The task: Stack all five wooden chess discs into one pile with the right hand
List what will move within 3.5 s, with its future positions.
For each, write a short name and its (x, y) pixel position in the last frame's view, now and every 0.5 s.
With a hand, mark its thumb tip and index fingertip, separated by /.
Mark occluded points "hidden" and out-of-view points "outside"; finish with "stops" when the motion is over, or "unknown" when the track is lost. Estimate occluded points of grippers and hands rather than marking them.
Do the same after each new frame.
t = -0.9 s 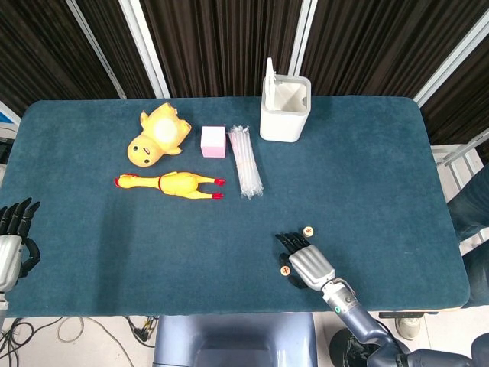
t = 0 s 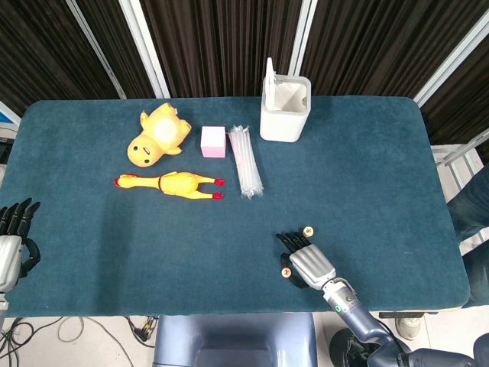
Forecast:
wooden chess disc with red mark: (286, 272) (288, 268) (299, 241) (308, 229) stops
right robot hand: (290, 277)/(284, 266) (292, 272)/(287, 261) (303, 247)/(298, 235) (312, 234)/(308, 222) (314, 234)/(309, 222) (313, 235)/(308, 222) (314, 235)/(307, 216) (319, 231)/(308, 204)

